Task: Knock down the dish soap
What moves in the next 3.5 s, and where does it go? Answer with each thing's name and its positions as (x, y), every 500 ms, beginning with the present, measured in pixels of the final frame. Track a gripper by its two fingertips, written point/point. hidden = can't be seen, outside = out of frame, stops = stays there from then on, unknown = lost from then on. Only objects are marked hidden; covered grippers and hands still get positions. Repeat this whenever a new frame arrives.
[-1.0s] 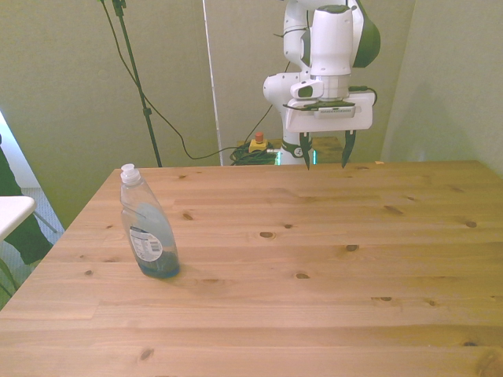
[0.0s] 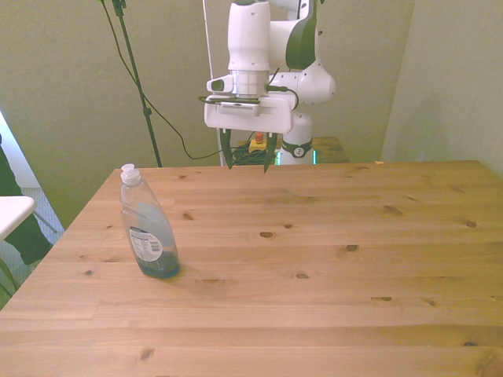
clear dish soap bottle: (149, 228) (149, 228) (149, 228) (149, 228) (149, 228) (141, 233) (111, 278) (91, 326)
robot gripper: (230, 169)/(265, 173) (202, 176)/(230, 182) (174, 182)/(195, 191) (145, 189)/(160, 200) (143, 195)/(151, 200) (134, 205)/(138, 207) (110, 227)/(115, 228) (105, 234)/(109, 235)

